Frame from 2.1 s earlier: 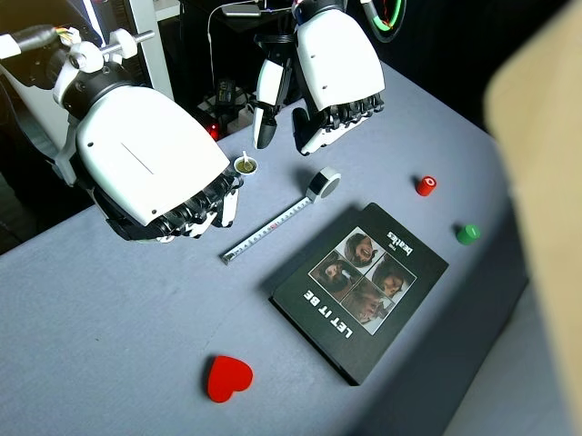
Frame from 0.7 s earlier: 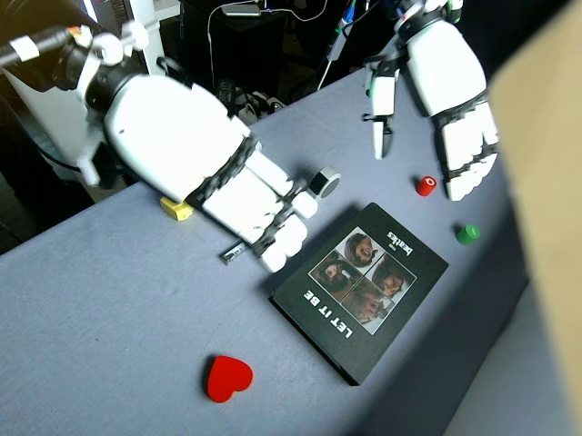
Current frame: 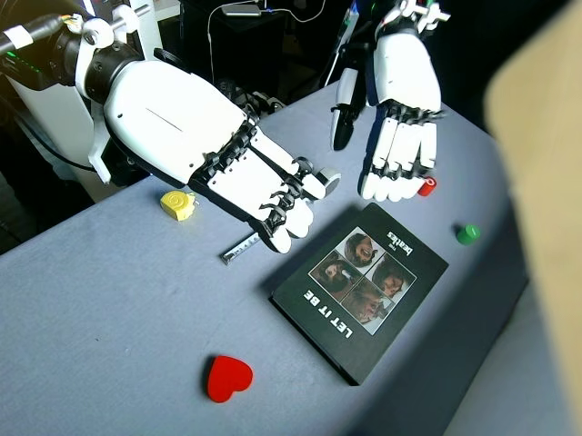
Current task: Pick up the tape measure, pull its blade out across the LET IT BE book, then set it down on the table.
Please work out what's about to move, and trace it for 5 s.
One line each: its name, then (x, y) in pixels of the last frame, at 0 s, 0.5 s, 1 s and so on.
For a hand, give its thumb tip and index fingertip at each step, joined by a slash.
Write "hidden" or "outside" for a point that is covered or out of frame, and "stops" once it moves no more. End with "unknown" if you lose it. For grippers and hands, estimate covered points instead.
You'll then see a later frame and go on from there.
grey tape measure: (323, 184) (323, 184) (323, 184) hidden hidden (323, 184) (322, 184) (321, 182) (325, 177) (333, 173) (395, 177)
left robot hand: (262, 156)/(319, 193) (262, 158)/(318, 198) (261, 159)/(318, 200) (261, 160)/(318, 201) (261, 160)/(318, 200) (261, 160)/(318, 200) (262, 159)/(319, 199) (262, 159)/(320, 198) (269, 152)/(328, 192) (282, 141)/(341, 182) (336, 186)/(397, 224)
right robot hand: (338, 147)/(366, 195) (326, 139)/(351, 181) (303, 140)/(324, 181) (301, 151)/(322, 191) (307, 162)/(329, 199) (311, 171)/(334, 206) (310, 172)/(332, 207) (311, 174)/(330, 203) (318, 170)/(331, 193) (321, 161)/(335, 193) (383, 166)/(391, 203)

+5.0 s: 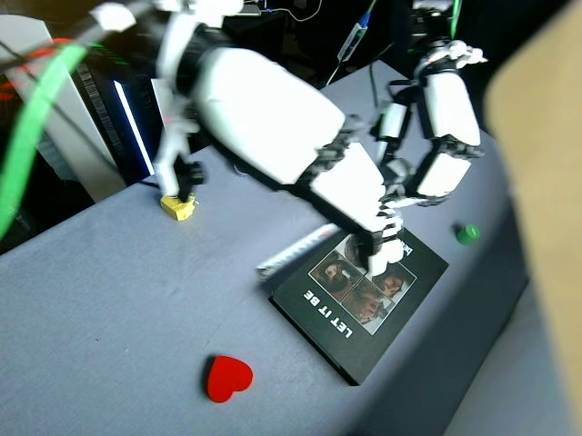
grey tape measure: (395, 177) (419, 179) (424, 177) stops
left robot hand: (336, 186)/(397, 224) (355, 209)/(405, 243) (366, 215)/(415, 245) (377, 221)/(425, 247) (374, 226)/(413, 249) (369, 227)/(397, 247) (369, 228)/(396, 248) (368, 228)/(396, 248) (368, 229)/(394, 248) (366, 229)/(388, 246) (363, 229)/(377, 242)
right robot hand: (383, 166)/(391, 203) (405, 173)/(423, 203) (408, 170)/(426, 203) stops

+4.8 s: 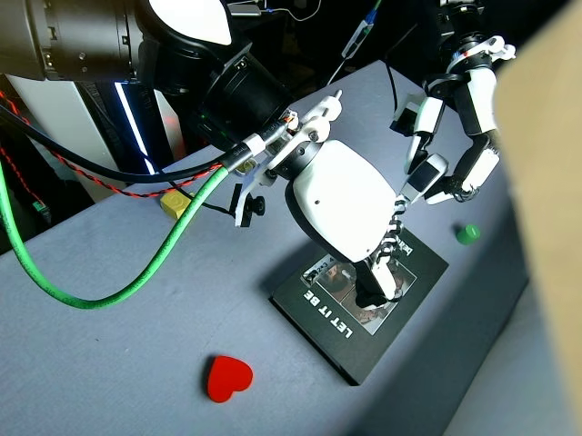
left robot hand: (365, 229)/(382, 243) (360, 228)/(369, 240) (358, 229)/(366, 239) (348, 237)/(357, 248) (334, 253)/(344, 264) (320, 271)/(330, 282) (303, 301)/(314, 313) (286, 332)/(298, 345) (278, 369)/(291, 383) (271, 377)/(285, 392) (268, 358)/(282, 373)

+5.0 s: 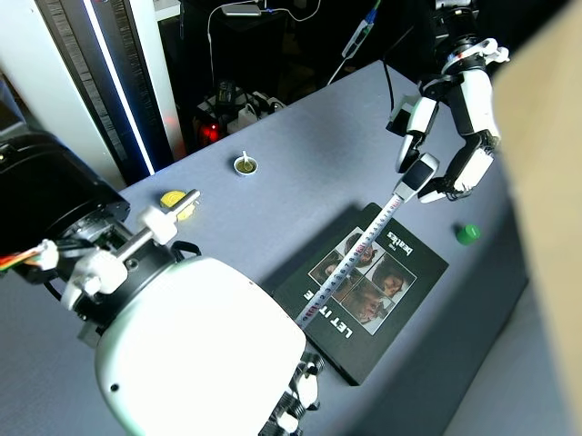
grey tape measure: (416, 176) (415, 175) (422, 174) (425, 175) (430, 176) (423, 178) (421, 178) (415, 174) (406, 169) (397, 164) (368, 158)
left robot hand: (268, 356)/(282, 372) (287, 305)/(349, 397) (314, 226)/(381, 281) (298, 161)/(362, 202) (291, 156)/(352, 196) (289, 154)/(351, 193) (290, 152)/(352, 191) stops
right robot hand: (401, 169)/(423, 199) (401, 168)/(420, 197) (410, 166)/(424, 194) (413, 169)/(427, 195) (416, 170)/(432, 194) (409, 171)/(426, 195) (408, 171)/(424, 195) (402, 167)/(417, 192) (394, 162)/(408, 188) (385, 157)/(398, 184) (358, 149)/(369, 176)

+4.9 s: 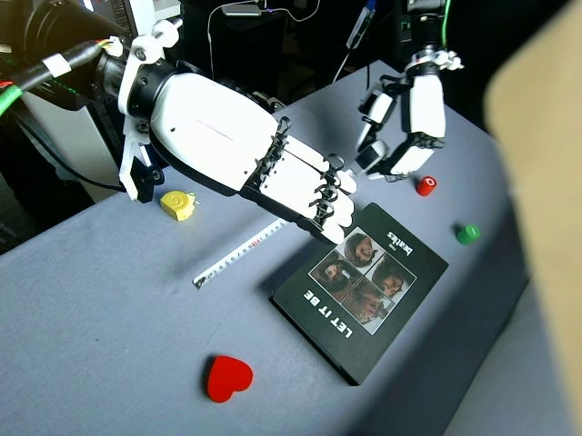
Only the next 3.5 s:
grey tape measure: (369, 157) (360, 161) (356, 167) (354, 173) (353, 180) stops
left robot hand: (291, 150)/(352, 188) (289, 148)/(349, 186) (288, 149)/(347, 188) (288, 149)/(347, 188) (288, 149)/(347, 188) (287, 149)/(346, 188) (275, 156)/(307, 187) (266, 160)/(277, 185)
right robot hand: (359, 149)/(370, 176) (350, 153)/(361, 178) (344, 161)/(366, 189) (345, 155)/(370, 189) (347, 149)/(375, 188) (367, 148)/(404, 191) (385, 157)/(417, 186) (354, 171)/(376, 180)

